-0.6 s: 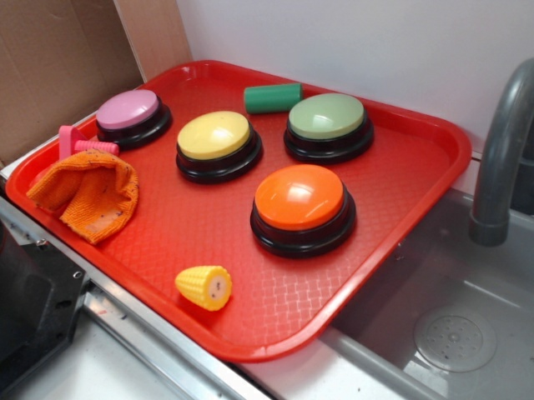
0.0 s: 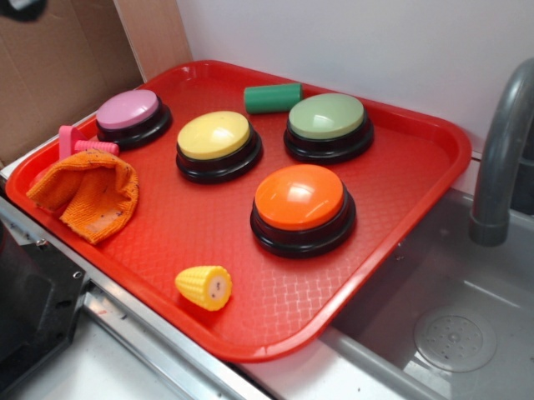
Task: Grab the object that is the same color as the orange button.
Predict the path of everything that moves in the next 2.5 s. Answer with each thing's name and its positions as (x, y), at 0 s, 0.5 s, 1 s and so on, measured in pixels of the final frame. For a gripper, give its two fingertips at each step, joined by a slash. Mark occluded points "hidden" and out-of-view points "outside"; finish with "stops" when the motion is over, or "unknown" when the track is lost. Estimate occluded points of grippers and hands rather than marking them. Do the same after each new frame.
orange cloth: (87, 194) (87, 194) (87, 194) (95, 201) (96, 200) (91, 195)
robot's right gripper: outside/(35, 9) (27, 63)/(77, 78) (36, 132)/(89, 145) (81, 177)/(124, 186) (92, 187)/(123, 195) (93, 181)/(111, 187)

